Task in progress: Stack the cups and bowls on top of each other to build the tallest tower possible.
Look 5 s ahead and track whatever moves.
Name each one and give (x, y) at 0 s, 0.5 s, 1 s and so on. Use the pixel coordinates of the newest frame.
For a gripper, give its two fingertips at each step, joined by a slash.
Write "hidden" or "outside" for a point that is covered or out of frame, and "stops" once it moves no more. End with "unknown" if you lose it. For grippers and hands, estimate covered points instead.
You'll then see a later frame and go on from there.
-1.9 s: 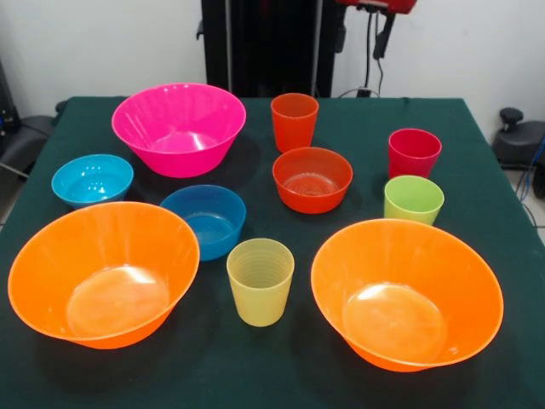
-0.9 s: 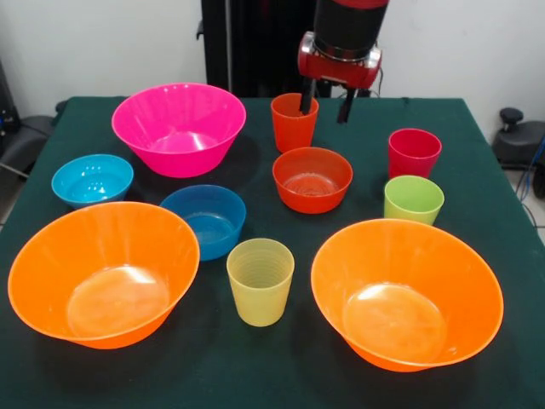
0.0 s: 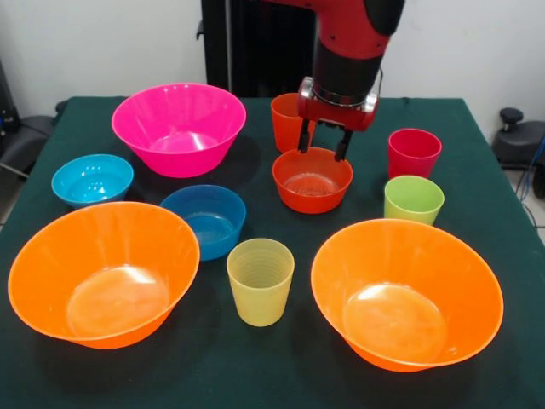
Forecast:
gripper: (336, 161)/(309, 154) (333, 163)/(306, 157) (324, 172)/(297, 165) (330, 173)/(302, 166) (348, 175)/(321, 167) (360, 181)/(333, 171) (357, 184)/(332, 174) (356, 186)/(331, 176) (356, 188)/(330, 179) (356, 190)/(330, 180) (352, 199)/(327, 189)

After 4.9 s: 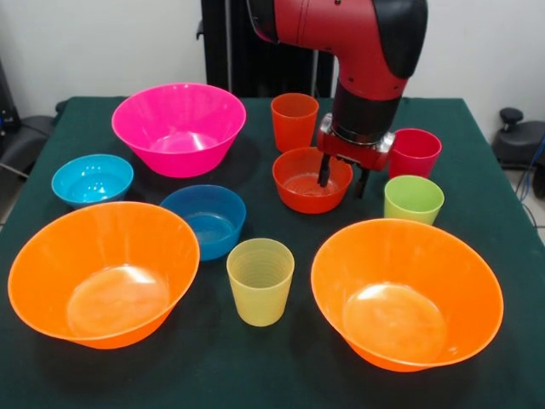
small red bowl: (313, 180) (313, 180) (313, 180) (313, 180) (313, 180) (308, 182) (303, 184) (300, 185) (294, 188) (287, 192) (283, 196)
gripper: (353, 198)/(328, 188) (350, 202)/(325, 193) (350, 205)/(325, 195) (349, 206)/(324, 196) (349, 206)/(324, 196) (344, 206)/(330, 200) (329, 212)/(329, 212) (327, 213)/(327, 213) (316, 221)/(316, 221) (303, 229)/(303, 229) (296, 232)/(296, 232)

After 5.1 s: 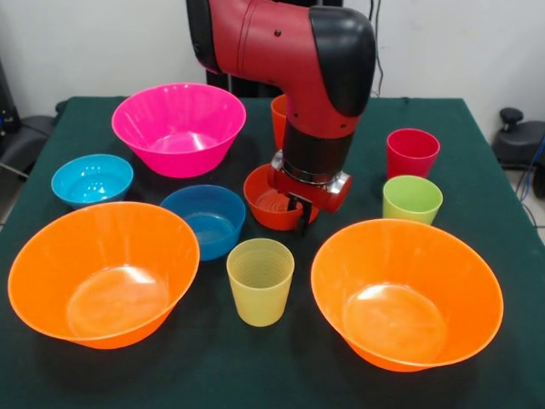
small red bowl: (282, 197) (275, 200) (271, 203) (265, 204) (254, 204) (230, 203) (210, 203) (203, 202) (198, 202) stops
dark blue translucent bowl: (203, 222) (201, 222) (195, 222) (188, 222) (176, 222) (150, 223) (130, 223) (124, 224) (118, 224) stops
light blue bowl: (93, 184) (93, 184) (93, 184) (93, 184) (93, 184) (90, 184) (83, 183) (79, 183) stops
large orange bowl: (104, 275) (103, 275) (99, 277) (94, 280) (85, 284) (71, 291) (62, 297) (58, 299) stops
gripper: (295, 233)/(295, 233) (287, 237)/(287, 237) (281, 241)/(281, 241) (278, 242)/(278, 242) (270, 241)/(270, 241) (246, 240)/(246, 240) (227, 237)/(227, 237) (222, 236)/(222, 236) (217, 236)/(217, 236) stops

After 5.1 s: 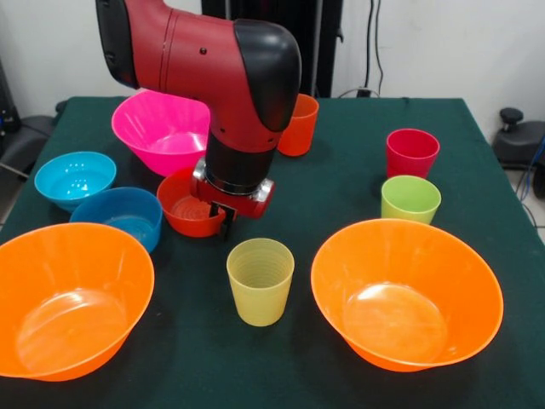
small red bowl: (195, 202) (196, 203) (197, 203) (204, 206) (205, 206) (205, 206) (205, 207) (208, 209) (212, 211) stops
gripper: (218, 236)/(218, 236) (219, 237)/(219, 237) (220, 237)/(220, 237) (231, 238)/(231, 238) (231, 238)/(231, 238) (232, 239)/(232, 239) (232, 240)/(232, 240) (234, 242)/(234, 242) (239, 244)/(239, 244) stops

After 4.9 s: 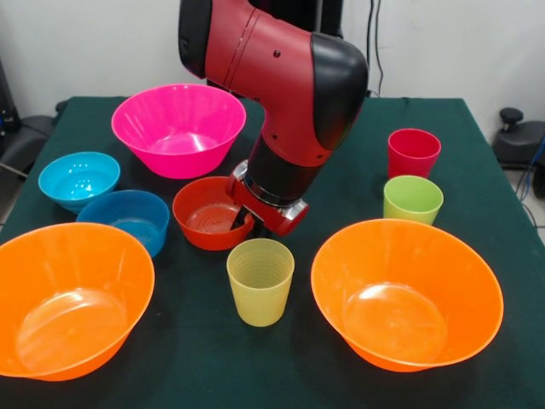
small red bowl: (213, 213) (213, 213) (213, 213) (220, 216) (242, 223) (247, 224) (253, 225) stops
gripper: (240, 247)/(236, 244) (241, 247)/(237, 244) (241, 247)/(237, 244) (247, 248)/(247, 248) (272, 255)/(272, 255) (278, 256)/(278, 256) (294, 264)/(271, 248) (296, 264)/(272, 248) (301, 258)/(277, 242) (306, 242)/(281, 225) (312, 242)/(287, 226)

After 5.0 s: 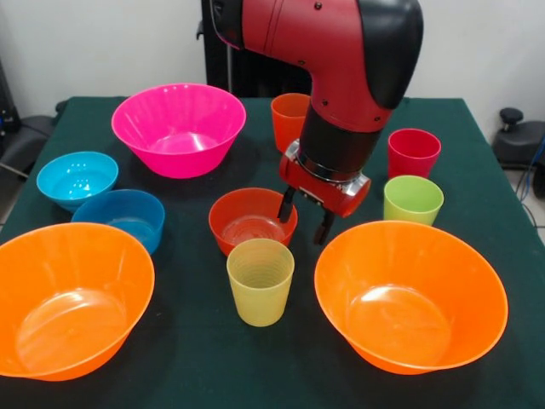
small red bowl: (253, 225) (281, 219) (296, 224) (294, 224) (295, 223) (300, 226) stops
large orange bowl: (410, 297) (403, 297) (399, 307) (400, 313) (401, 320) (403, 325) stops
gripper: (312, 242)/(286, 225) (328, 257)/(303, 242) (342, 264)/(316, 248) (344, 265)/(318, 249) (349, 264)/(323, 248) (354, 263)/(327, 247) (355, 262)/(328, 245) (358, 255)/(331, 238) (365, 248)/(338, 231) (369, 240)/(341, 223) (361, 208)/(332, 189)

